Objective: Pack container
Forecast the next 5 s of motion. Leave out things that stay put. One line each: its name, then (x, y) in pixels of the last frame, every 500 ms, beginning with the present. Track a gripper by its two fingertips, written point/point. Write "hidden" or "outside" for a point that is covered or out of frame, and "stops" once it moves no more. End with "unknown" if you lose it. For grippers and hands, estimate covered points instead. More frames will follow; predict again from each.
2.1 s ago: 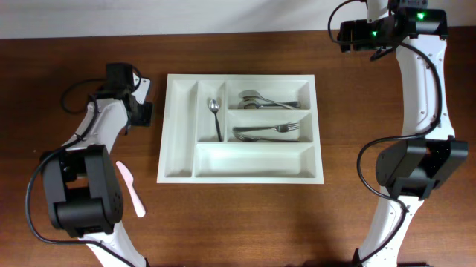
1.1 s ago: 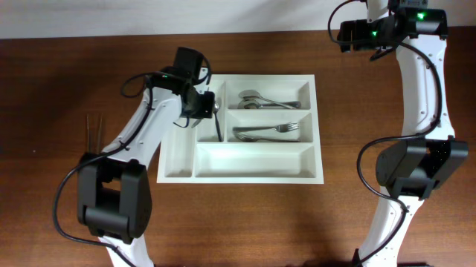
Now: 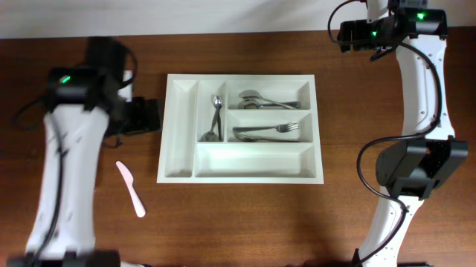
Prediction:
pale pink plastic knife: (130, 188) (130, 188) (130, 188) (132, 187) (133, 187) (132, 187) (132, 187) (132, 187) (130, 183) (136, 139) (176, 101)
robot's left gripper: (114, 132)/(157, 124) (115, 191)/(150, 172) (114, 191)/(139, 170) (121, 181)/(132, 171) (126, 176)/(128, 174) (113, 144)/(119, 139) (119, 180)/(135, 167) (127, 194)/(142, 182) (133, 189)/(134, 188) (112, 130)/(114, 129) (173, 91)/(176, 92)

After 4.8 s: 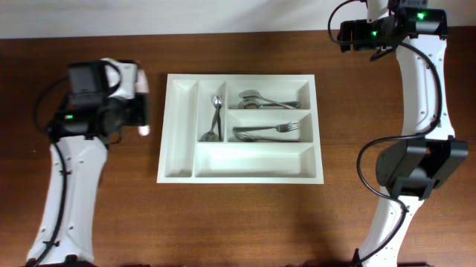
pale pink plastic knife: (142, 102) (226, 99) (247, 150) (251, 165) stops
metal tongs: hidden (94, 151) (94, 151) (94, 151) (94, 151) (95, 151) (99, 151) (116, 134) (141, 106) (170, 108) (179, 115)
robot's left gripper: (142, 101)/(144, 101) (223, 101)/(225, 103) (250, 145)/(252, 153) (204, 96)/(225, 122) (89, 103)/(120, 107) (83, 131)/(110, 132) (101, 149)/(116, 149) (112, 153)/(112, 153) (147, 102)/(147, 102) (181, 100)/(181, 100) (167, 102)/(197, 100)

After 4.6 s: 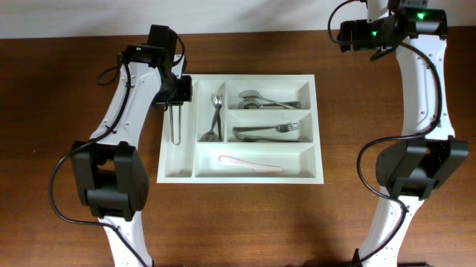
metal tongs: (176, 108) (180, 116) (185, 124) stops
robot's left gripper: (182, 101)/(182, 101) (167, 101)/(197, 99) (99, 99)/(135, 91) (76, 106)/(112, 95) stops
robot's right gripper: (339, 39)/(373, 36) (339, 39)/(373, 36) (339, 39)/(373, 36) (339, 39)/(373, 35) (339, 32)/(376, 28) (414, 57)/outside (452, 185)/outside (356, 163)/(412, 154) (332, 158)/(376, 152) (340, 159)/(382, 157) (342, 162)/(383, 161)

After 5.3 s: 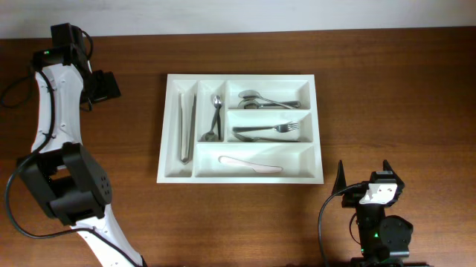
robot's left gripper: (76, 106)/(112, 95) (76, 105)/(112, 94) (27, 76)/(93, 64) outside/(63, 217) (64, 173)/(116, 160) (94, 174)/(137, 164) (104, 177)/(144, 168) (107, 174)/(148, 167) stops

